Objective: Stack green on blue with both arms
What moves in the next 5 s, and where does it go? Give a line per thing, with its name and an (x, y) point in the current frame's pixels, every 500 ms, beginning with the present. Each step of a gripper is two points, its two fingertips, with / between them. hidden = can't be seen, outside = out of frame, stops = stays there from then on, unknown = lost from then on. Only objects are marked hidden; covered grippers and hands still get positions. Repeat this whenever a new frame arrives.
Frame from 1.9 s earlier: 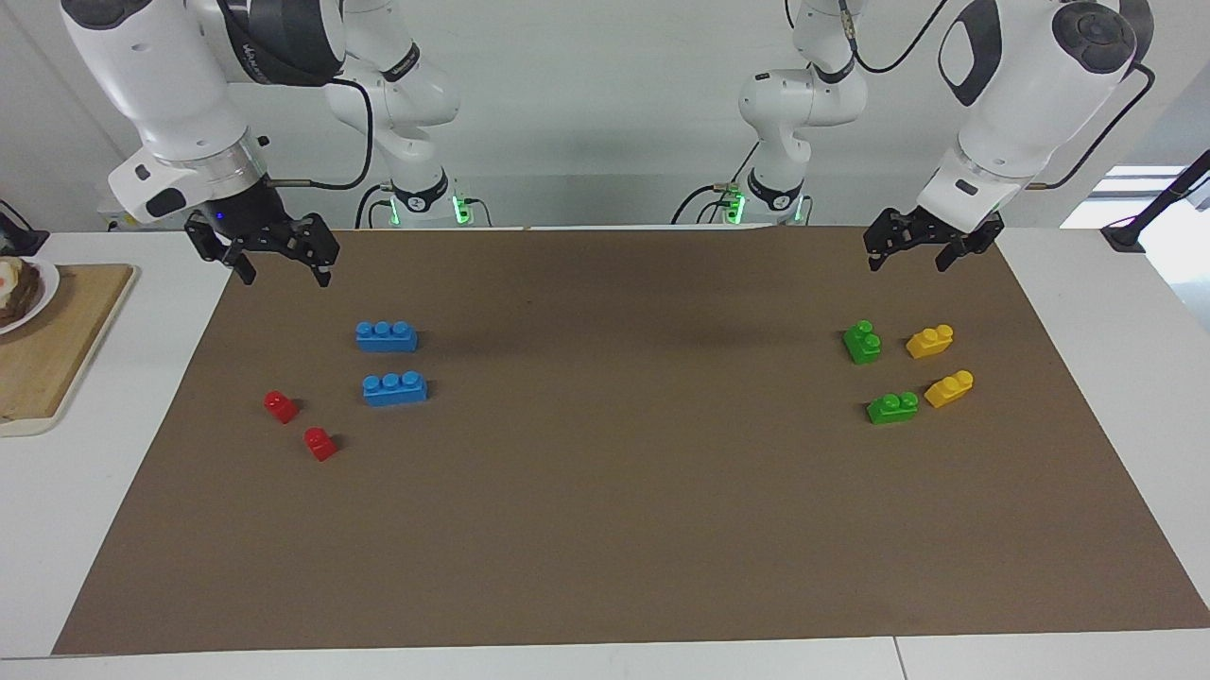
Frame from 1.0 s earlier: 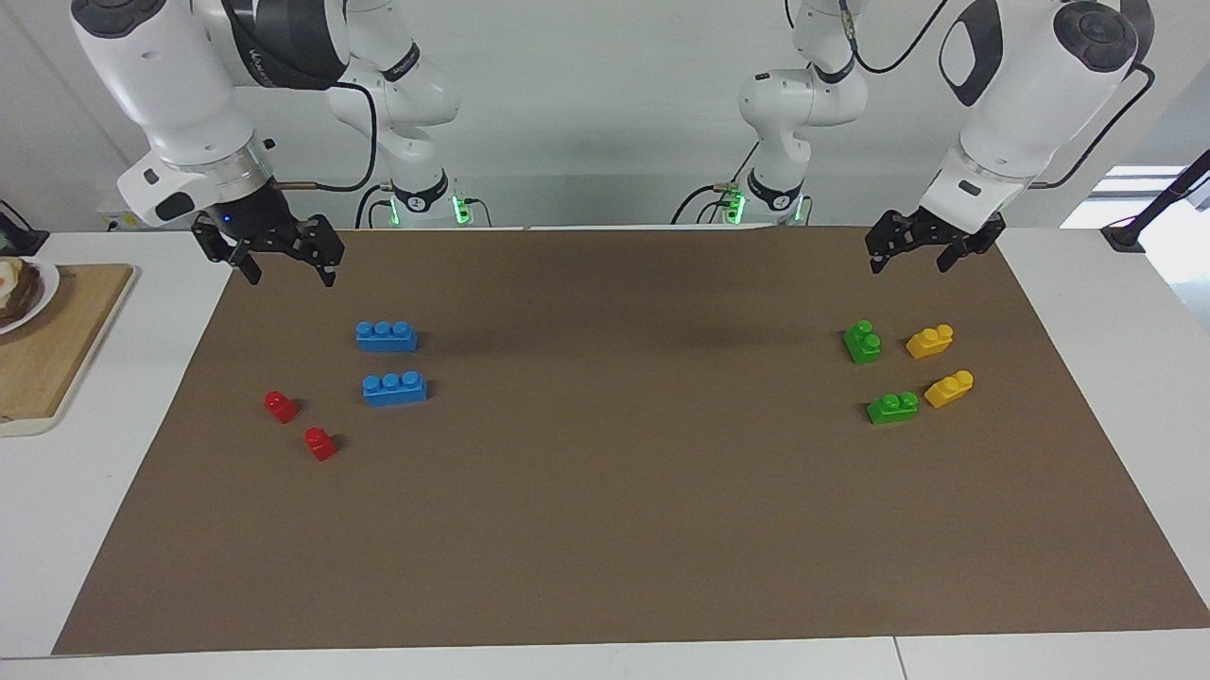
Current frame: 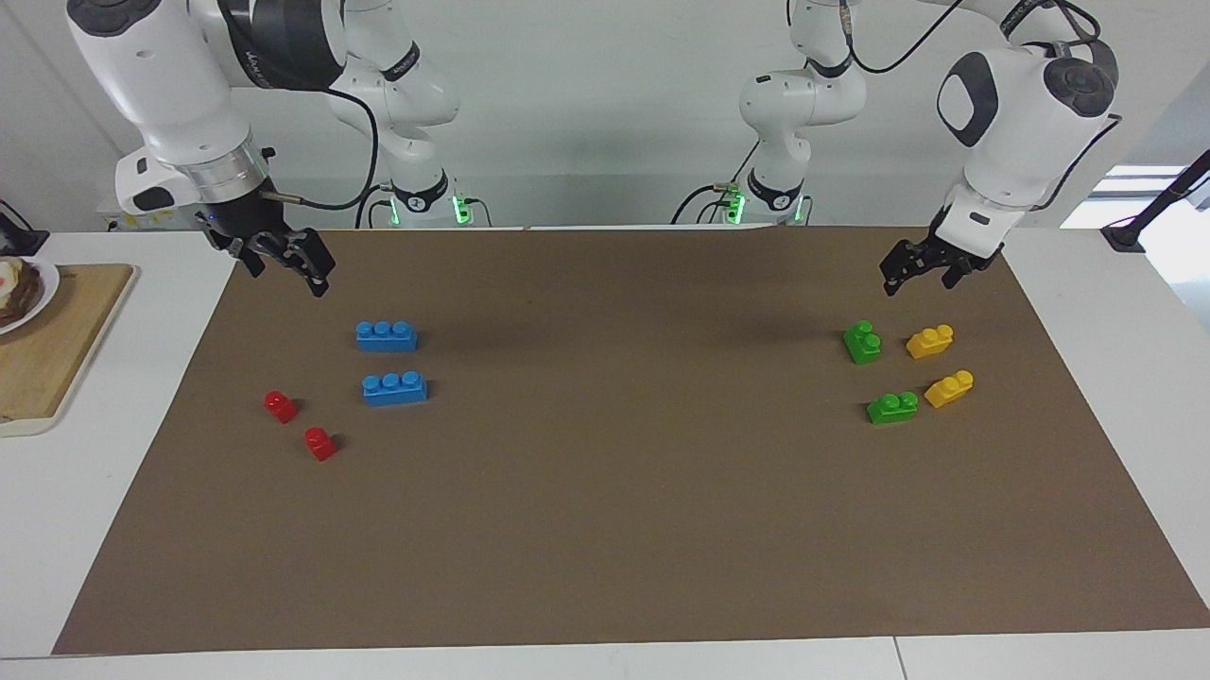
robot's left gripper: (893, 290)/(947, 283) (895, 301)/(947, 296) (879, 314)/(926, 304) (864, 327)/(910, 318) (857, 331)/(902, 323) (853, 337)/(898, 328) (850, 344)/(894, 336) (847, 348)/(887, 341) (848, 350)/(883, 344) (854, 351)/(870, 348) (858, 342)/(874, 338)
robot's right gripper: (260, 273)/(319, 291) (299, 281)/(329, 318) (317, 286)/(323, 330) (335, 306)/(335, 354) (352, 323)/(350, 371) (354, 340)/(353, 387) (360, 350)/(360, 395) (370, 367)/(372, 411) (378, 373)/(380, 417) (384, 379)/(386, 418) (385, 388)/(387, 411)

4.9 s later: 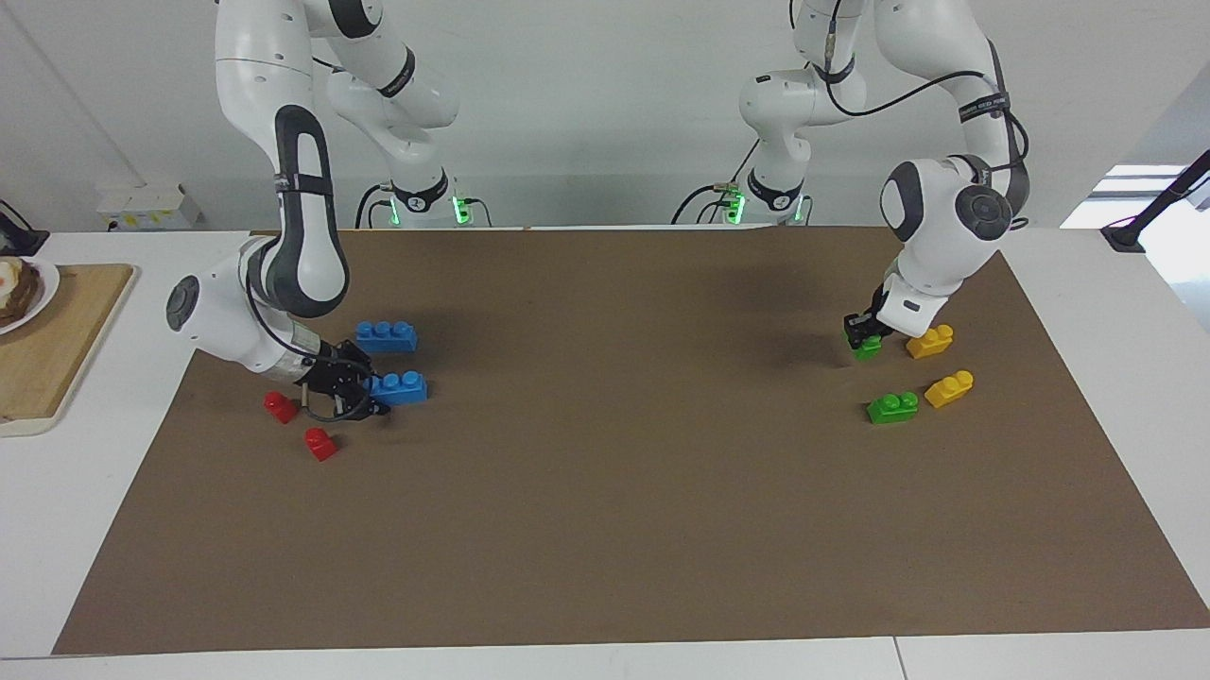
blue toy brick: (397, 389) (399, 389) (433, 398) (551, 379) (613, 367) (627, 374) (634, 380) stops
green toy brick: (864, 338) (871, 323) (864, 321) (854, 323) (849, 326) (820, 336) (778, 343) (717, 345) (692, 362) (667, 358) (653, 355)
robot's left gripper: (854, 347)/(871, 343) (864, 331)/(879, 325) (862, 333)/(875, 324) (854, 336)/(864, 324) (853, 340)/(859, 327) (823, 347)/(822, 331) (784, 357)/(776, 341) (733, 353)/(723, 338) (704, 373)/(693, 359) (668, 364)/(660, 349) (662, 364)/(656, 349)
robot's right gripper: (385, 386)/(386, 413) (387, 392)/(388, 408) (420, 402)/(419, 419) (537, 379)/(538, 397) (606, 367)/(607, 383) (616, 379)/(616, 395) (618, 383)/(618, 398) (626, 380)/(627, 395) stops

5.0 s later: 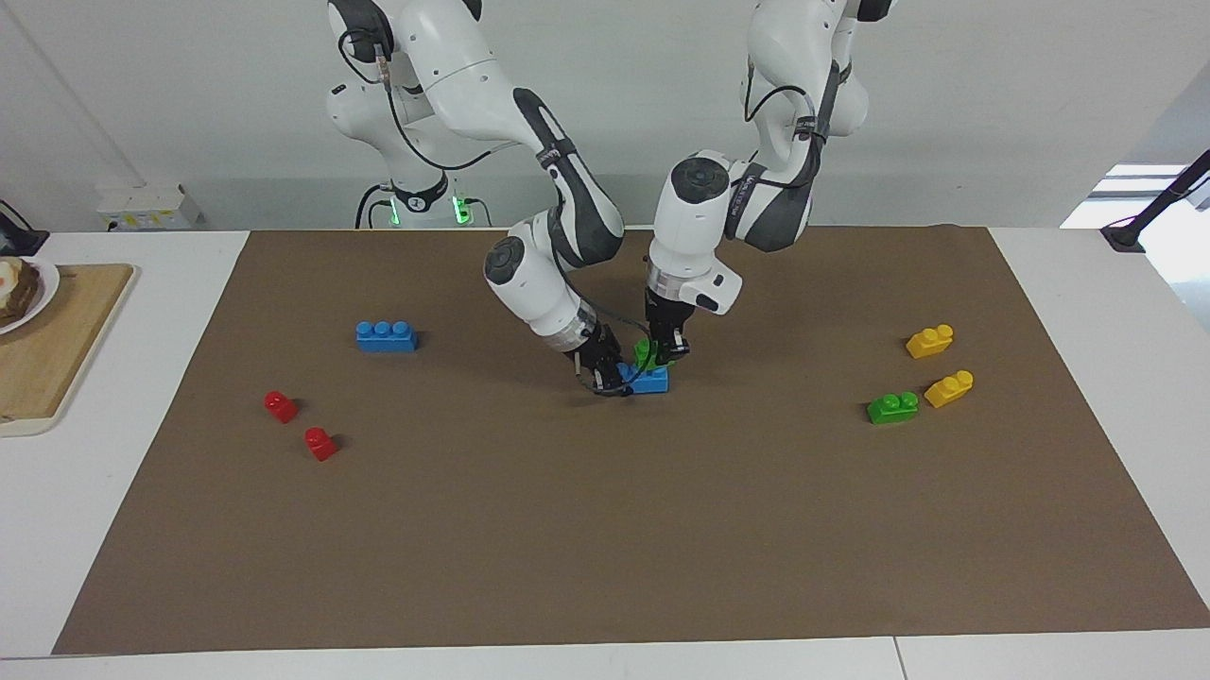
robot's left gripper: (662, 364)/(655, 350) (659, 368)/(653, 353) (655, 373)/(652, 358) (655, 376)/(652, 361) (657, 378)/(653, 360) (696, 393)/(680, 352) (754, 376)/(745, 332) (839, 364)/(847, 323) (899, 308)/(930, 280) (912, 287)/(962, 271) (900, 287)/(954, 279)
robot's right gripper: (628, 379)/(629, 394) (628, 379)/(629, 394) (628, 379)/(629, 394) (628, 379)/(629, 394) (628, 379)/(629, 394) (625, 378)/(626, 399) (610, 375)/(608, 414) (568, 367)/(562, 413) (465, 361)/(473, 405) (368, 342)/(403, 370) (300, 297)/(360, 302)

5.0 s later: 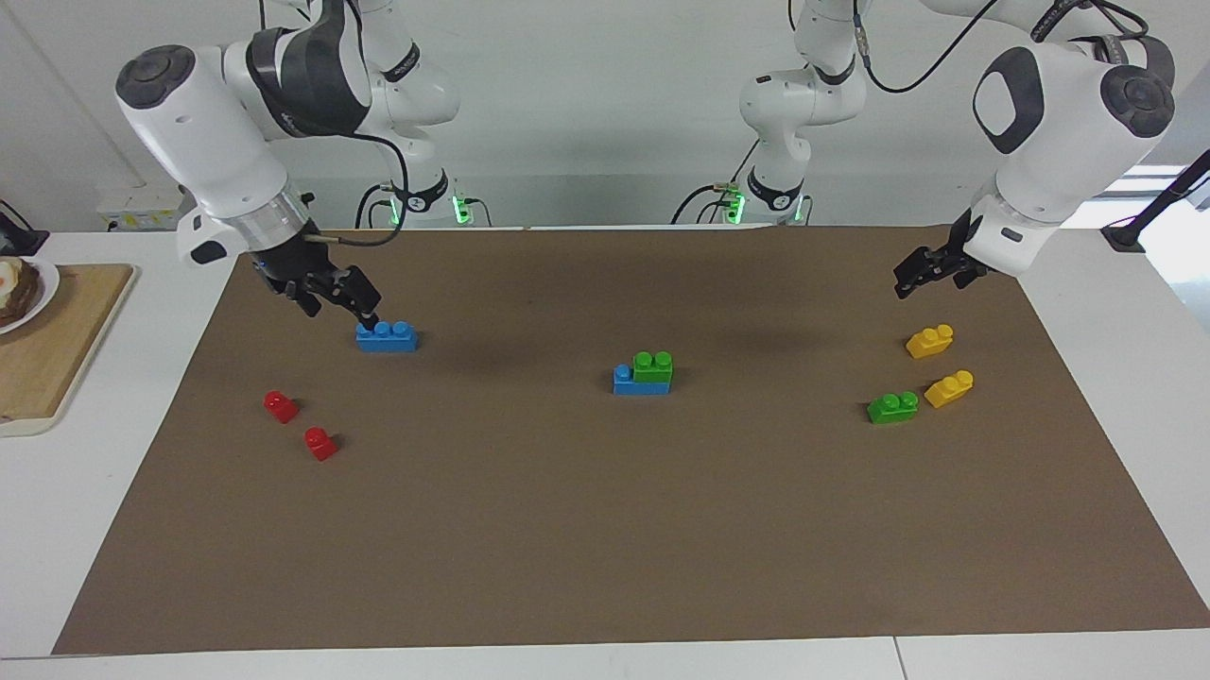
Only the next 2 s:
robot's right gripper: (296, 296)/(356, 300) (273, 291)/(338, 294) stops

